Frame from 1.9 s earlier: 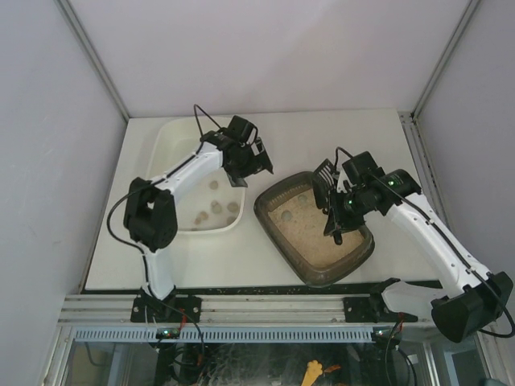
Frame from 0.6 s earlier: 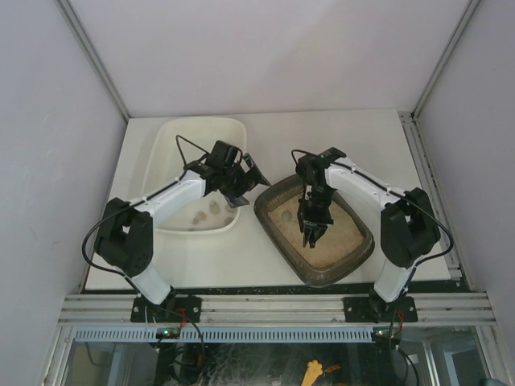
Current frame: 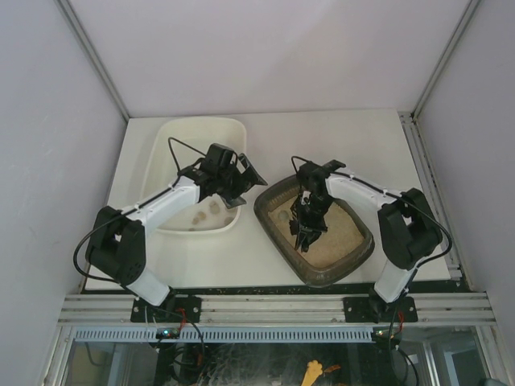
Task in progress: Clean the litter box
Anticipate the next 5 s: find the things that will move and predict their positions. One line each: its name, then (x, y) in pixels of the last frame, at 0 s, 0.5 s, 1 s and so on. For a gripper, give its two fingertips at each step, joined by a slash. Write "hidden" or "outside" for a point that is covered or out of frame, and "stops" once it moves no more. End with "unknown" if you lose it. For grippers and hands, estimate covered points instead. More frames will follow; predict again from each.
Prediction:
black slotted litter scoop: (299, 218) (286, 220) (277, 223) (291, 225) (303, 223) (311, 217) (318, 212) (314, 214) (311, 216) (312, 213) (319, 207)
brown litter box with sand: (314, 228) (309, 229) (301, 228) stops
grey-green litter clump: (283, 216) (272, 215) (265, 216) (278, 217) (290, 215) (300, 213) (308, 211) (303, 213) (299, 216) (300, 211) (310, 206)
robot's left gripper: (246, 201)/(265, 183) (247, 198)/(266, 181) (246, 198)/(265, 181) (246, 198)/(265, 181) (238, 185)/(260, 175) (213, 155)/(240, 154) (188, 160)/(217, 158) (181, 161)/(210, 158) (175, 165)/(205, 161) (172, 166)/(202, 165) (172, 166)/(201, 165)
robot's right gripper: (298, 251)/(300, 251) (283, 250)/(284, 250) (273, 250)/(274, 251) (288, 253)/(289, 254) (298, 255)/(299, 256) (300, 251)/(301, 251) (302, 245)/(303, 246) (302, 245)/(302, 245) (299, 246)/(299, 247) (301, 242)/(301, 243) (302, 239)/(302, 240)

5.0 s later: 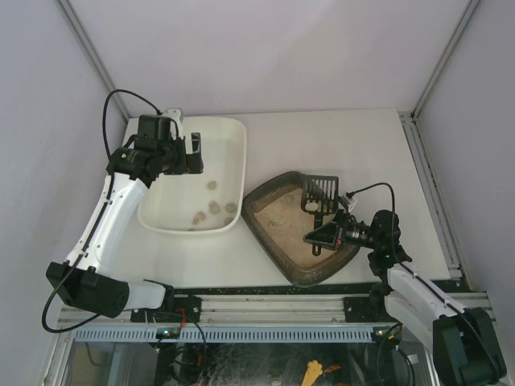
black slotted litter scoop: (319, 207) (311, 205) (300, 196) (254, 164) (212, 170) (212, 177) (219, 179) (278, 171) (307, 209) (331, 214) (327, 219)
grey-green litter clump: (311, 206) (299, 205) (287, 196) (243, 167) (207, 179) (207, 191) (211, 200) (212, 204) stops
robot's left gripper: (172, 166)/(202, 165) (171, 166)/(201, 165) (164, 164)/(194, 163) (132, 162)/(159, 152) (121, 173)/(145, 160) (119, 173)/(145, 166) (118, 173)/(146, 168) (182, 162)/(206, 172) (262, 172)/(275, 185) (267, 188)/(278, 208) (261, 177)/(274, 197)
robot's right gripper: (303, 238)/(303, 238) (297, 240)/(298, 241) (292, 229)/(293, 229) (249, 194)/(250, 195) (215, 207)/(217, 206) (237, 206)/(239, 204) (241, 202)/(242, 201) (286, 203)/(289, 202) (307, 250)/(310, 250) (323, 255)/(325, 255) (318, 259)/(320, 260)

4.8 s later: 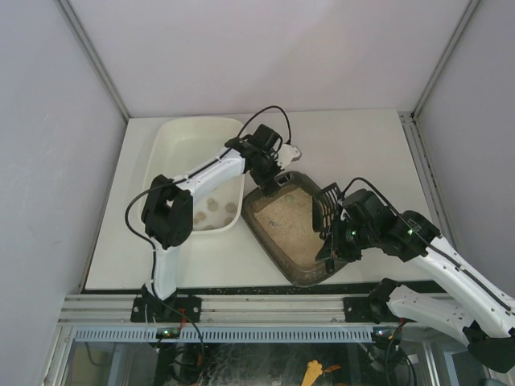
black slotted litter scoop: (327, 220) (327, 218) (331, 218) (334, 218) (326, 220) (311, 222) (301, 223) (295, 228) (283, 222) (276, 218) (277, 220)
grey-green litter clump: (288, 200) (288, 200) (288, 200) (288, 200) (284, 203) (278, 207) (275, 211) (274, 214) (273, 215) hidden (265, 217)
robot's left gripper: (261, 175)/(275, 195) (256, 190)/(265, 212) (254, 192)/(265, 211) (253, 195)/(268, 207) (246, 206)/(265, 214) (243, 220)/(264, 223) (243, 221)/(261, 222) (250, 217)/(266, 217) (248, 211)/(264, 210) (241, 207)/(257, 205) (240, 206)/(256, 204)
robot's right gripper: (319, 259)/(321, 259) (318, 256)/(320, 257) (321, 256)/(323, 256) (323, 255)/(325, 256) (321, 253)/(323, 254) (306, 257)/(308, 259) (292, 254)/(294, 255) (289, 254)/(292, 256) (275, 248)/(277, 249) (267, 242)/(269, 243) (264, 244)/(266, 245)

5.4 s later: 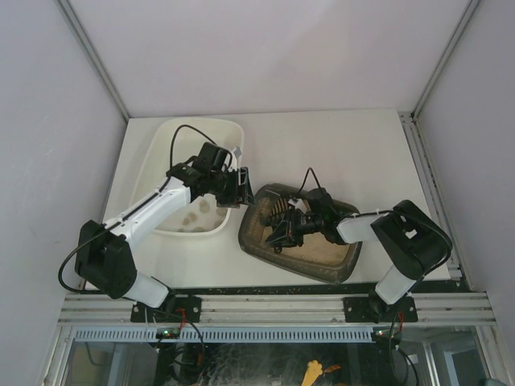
black slotted litter scoop: (277, 220) (285, 223) (294, 225) (304, 224) (309, 224) (308, 220) (304, 226) (308, 230) (315, 228) (319, 227) (319, 216)
grey-green litter clump: (264, 219) (272, 214) (281, 211) (292, 210) (298, 212) (298, 208) (291, 214) (297, 219) (308, 218) (312, 220) (311, 210)
robot's left gripper: (240, 206)/(256, 204) (240, 205)/(256, 204) (240, 205)/(256, 204) (240, 204)/(255, 203) (241, 203)/(256, 202) (241, 202)/(256, 202) (237, 203)/(253, 204) (234, 202)/(251, 204) (233, 203)/(250, 205) (232, 202)/(249, 205) (202, 156)/(224, 157)
robot's right gripper: (265, 243)/(266, 245) (279, 251)/(280, 252) (286, 255)/(287, 255) (297, 259)/(299, 259) (300, 261)/(301, 261) (297, 254)/(298, 254) (295, 259)/(295, 260) (293, 262)/(293, 263) (296, 258)/(296, 259) (298, 255)/(298, 256) (300, 249)/(301, 250)

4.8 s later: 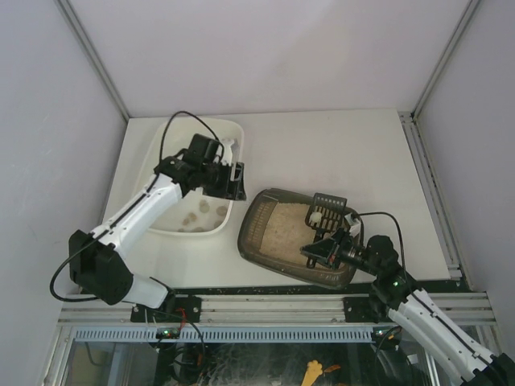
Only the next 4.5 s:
black slotted litter scoop: (323, 223) (314, 209) (258, 170) (212, 176) (216, 178) (256, 193) (295, 208) (306, 219) (304, 231) (304, 234)
grey-green litter clump: (315, 217) (306, 202) (248, 170) (209, 178) (206, 209) stops
robot's left gripper: (226, 194)/(245, 197) (159, 136)/(187, 137) (109, 161)/(134, 151) (103, 169)/(126, 157) (111, 174)/(132, 161) (119, 180)/(138, 168) (130, 187)/(148, 175) (142, 194)/(159, 185) (145, 201)/(163, 192) (144, 205)/(163, 197)
robot's right gripper: (300, 250)/(301, 251) (297, 242)/(297, 243) (251, 207)/(252, 207) (217, 213)/(219, 212) (233, 208)/(235, 206) (280, 216)/(282, 214) (316, 241)/(318, 239) (334, 248)/(335, 246) (327, 266)/(337, 244) (312, 193)/(339, 174)

